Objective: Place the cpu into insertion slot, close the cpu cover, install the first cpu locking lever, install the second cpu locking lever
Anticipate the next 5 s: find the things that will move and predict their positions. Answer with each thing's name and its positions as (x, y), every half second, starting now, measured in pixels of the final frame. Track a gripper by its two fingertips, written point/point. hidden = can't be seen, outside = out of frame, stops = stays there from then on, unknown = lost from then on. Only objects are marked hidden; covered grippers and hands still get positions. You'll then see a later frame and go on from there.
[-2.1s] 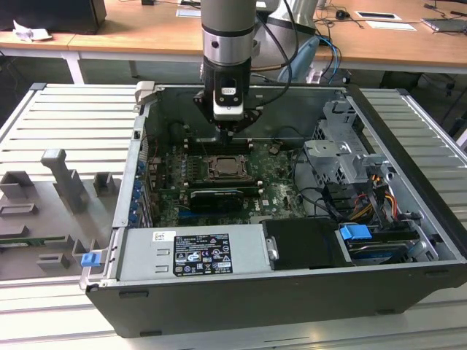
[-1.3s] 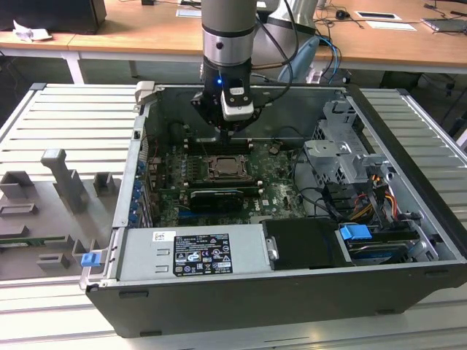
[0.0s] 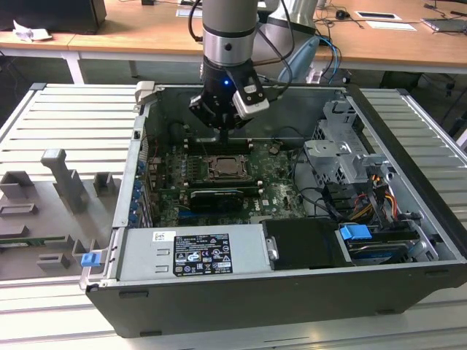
gripper: (223, 145)/(223, 145) (222, 145)/(222, 145) (221, 145)/(221, 145) (215, 145)/(215, 145) (211, 145)/(211, 145) (205, 146)/(205, 146) (197, 145)/(197, 145) (193, 145)/(193, 145) stops

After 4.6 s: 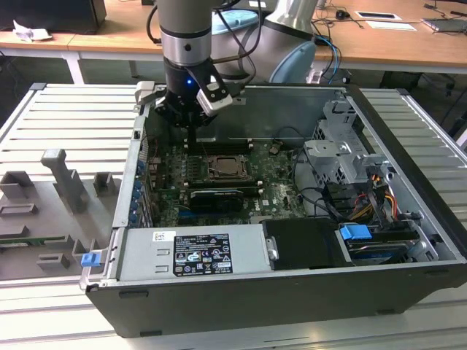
metal cpu locking lever: (204, 148) (204, 148) (204, 148) (204, 148) (205, 148) (207, 147) (214, 148) (220, 149) stops
gripper: (191, 144)/(191, 144) (191, 142)/(191, 142) (191, 142)/(191, 142) (192, 142)/(192, 142) (194, 142)/(194, 142) (197, 142)/(197, 142) (201, 142)/(201, 142) (207, 142)/(207, 142) (212, 142)/(212, 142) (216, 143)/(215, 143) (216, 143)/(216, 143)

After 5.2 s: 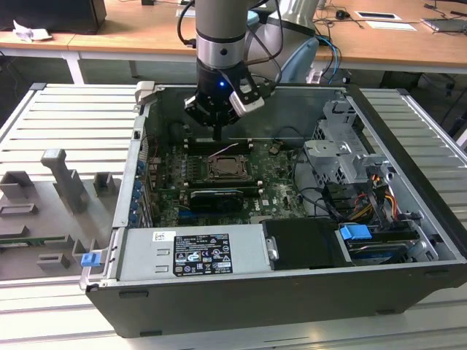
gripper: (216, 141)/(216, 141) (216, 141)/(215, 141) (216, 145)/(215, 145) (217, 146)/(216, 146) (217, 147)/(217, 147) (217, 147)/(217, 147) (218, 148)/(218, 148) (220, 150)/(220, 150) (222, 150)/(221, 150) (224, 151)/(224, 151) (228, 152)/(228, 152)

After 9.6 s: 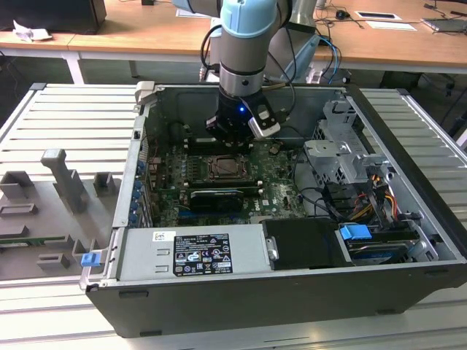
gripper: (233, 156)/(232, 156) (233, 157)/(233, 157) (233, 158)/(233, 158) (233, 159)/(233, 159) (233, 158)/(233, 158) (233, 159)/(233, 159) (233, 158)/(233, 158) (232, 154)/(232, 154) (229, 151)/(228, 151) stops

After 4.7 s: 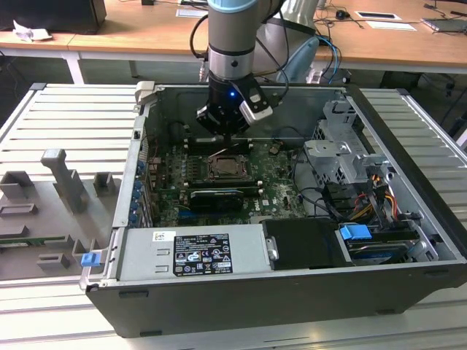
gripper: (226, 150)/(225, 150) (226, 149)/(226, 149) (229, 149)/(228, 149) (230, 151)/(230, 151) (231, 153)/(231, 153) (232, 155)/(231, 155) (232, 156)/(231, 156) (232, 157)/(232, 157) (232, 156)/(232, 156) stops

